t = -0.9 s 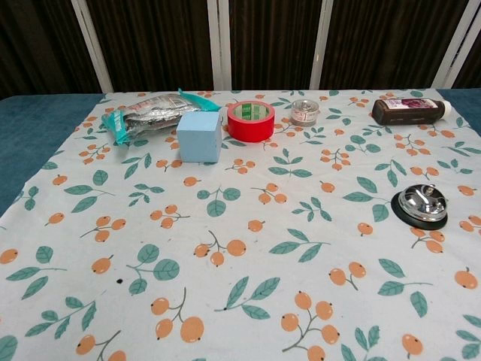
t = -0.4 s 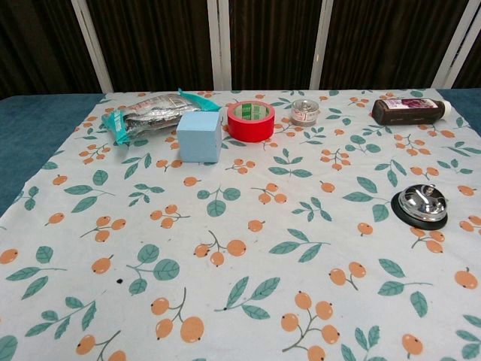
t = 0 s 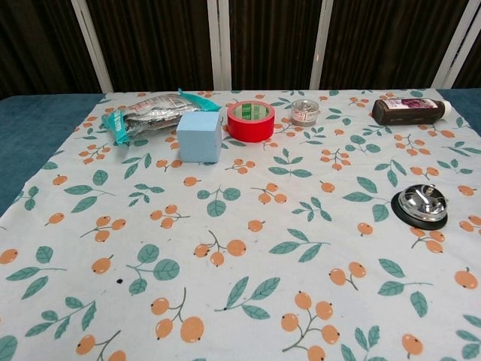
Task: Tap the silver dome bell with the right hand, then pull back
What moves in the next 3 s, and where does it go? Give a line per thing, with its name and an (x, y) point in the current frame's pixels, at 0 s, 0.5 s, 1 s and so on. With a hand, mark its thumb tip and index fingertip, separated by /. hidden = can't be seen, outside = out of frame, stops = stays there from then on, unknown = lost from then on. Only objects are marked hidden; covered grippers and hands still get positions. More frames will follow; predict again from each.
robot hand: outside outside (461, 161)/(406, 137) (431, 179)/(386, 156) (426, 183)/(382, 161) (446, 135)/(391, 109) outside

